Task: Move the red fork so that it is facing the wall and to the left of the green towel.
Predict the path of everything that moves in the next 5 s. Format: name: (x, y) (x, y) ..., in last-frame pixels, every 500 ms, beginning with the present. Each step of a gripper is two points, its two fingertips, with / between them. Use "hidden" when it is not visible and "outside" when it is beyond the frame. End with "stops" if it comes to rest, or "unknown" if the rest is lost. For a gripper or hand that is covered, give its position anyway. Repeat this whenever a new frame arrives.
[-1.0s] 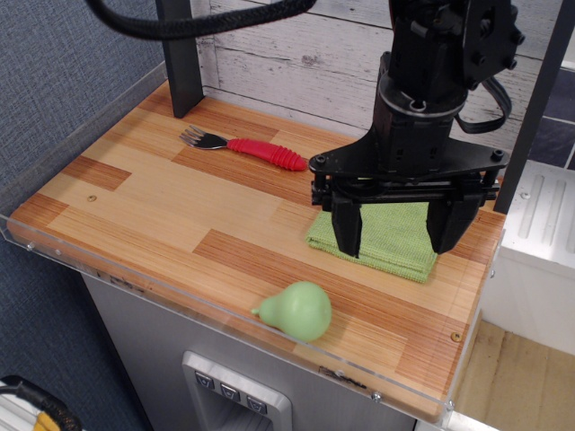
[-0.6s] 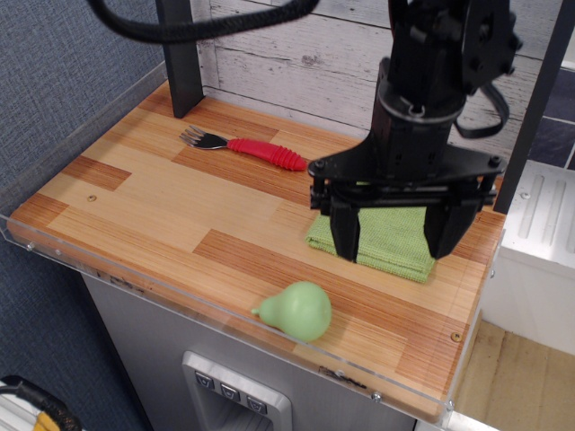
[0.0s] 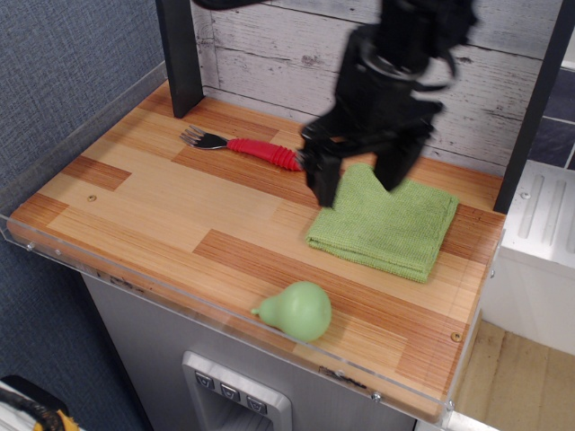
red-handled fork: (245, 149) (245, 149) (245, 149) (245, 149) (245, 149) (245, 149) (244, 150) (230, 154) (205, 149) (185, 156) (188, 171)
black robot gripper: (325, 205)/(389, 189) (286, 169)/(334, 143) (251, 149)/(289, 120) (248, 150)/(280, 121) (242, 166)/(272, 138) (240, 173)/(271, 145) (248, 165)/(264, 150) (230, 169)/(251, 151) (201, 163)/(228, 150) (168, 174)/(202, 172) (164, 175)/(193, 185)

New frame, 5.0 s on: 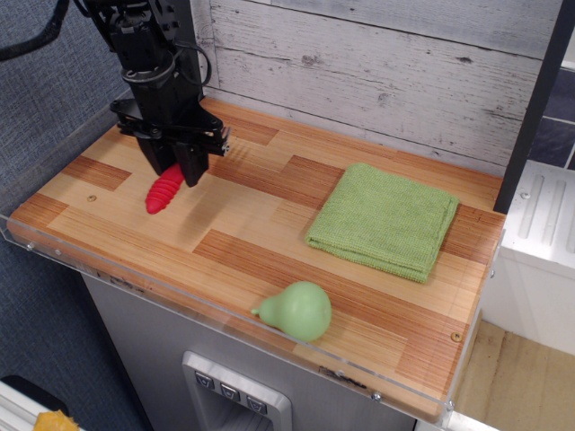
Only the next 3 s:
red-handled fork: (188, 171) (221, 178) (245, 201) (245, 205) stops
black robot gripper: (164, 175)/(193, 185) (196, 183)/(223, 194) (222, 207)/(248, 219) (214, 203)/(253, 215) (199, 197)/(258, 207) (181, 154)/(244, 162) (127, 91)/(190, 97)

